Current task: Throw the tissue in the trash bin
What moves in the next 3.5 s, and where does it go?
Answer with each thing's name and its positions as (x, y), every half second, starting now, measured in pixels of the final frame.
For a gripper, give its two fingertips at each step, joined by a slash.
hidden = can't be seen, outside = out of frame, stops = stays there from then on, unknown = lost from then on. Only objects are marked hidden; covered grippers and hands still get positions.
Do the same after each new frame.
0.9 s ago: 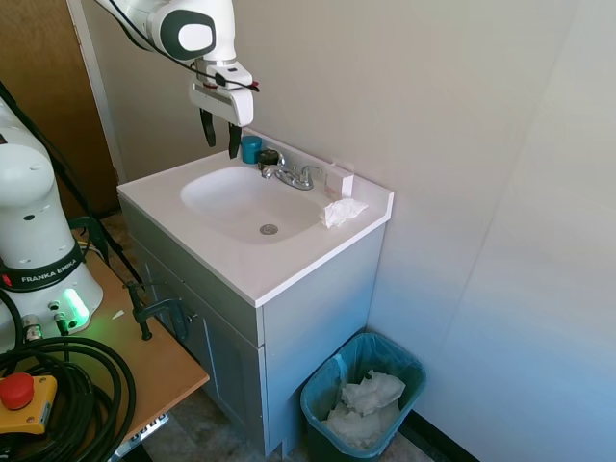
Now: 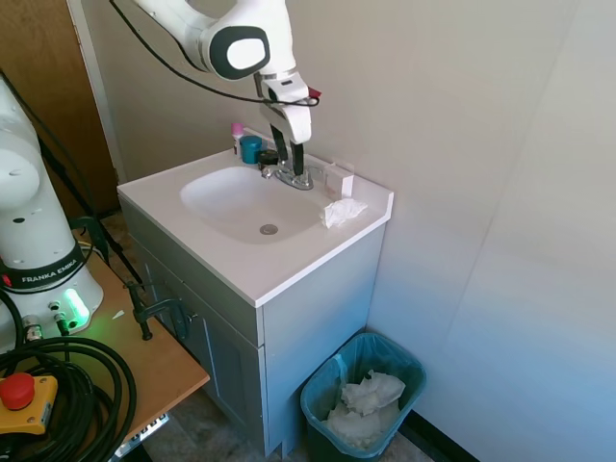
crumpled white tissue: (343, 212) (343, 212) (343, 212) (343, 212) (342, 212) (345, 211) (375, 214) (398, 217)
robot gripper: (284, 160)/(298, 175) (306, 181)/(320, 196) (326, 192)/(340, 205) (331, 202)/(342, 216) (333, 207)/(340, 219) (338, 210)/(340, 215) (365, 213)/(366, 217) (386, 216)/(388, 219)

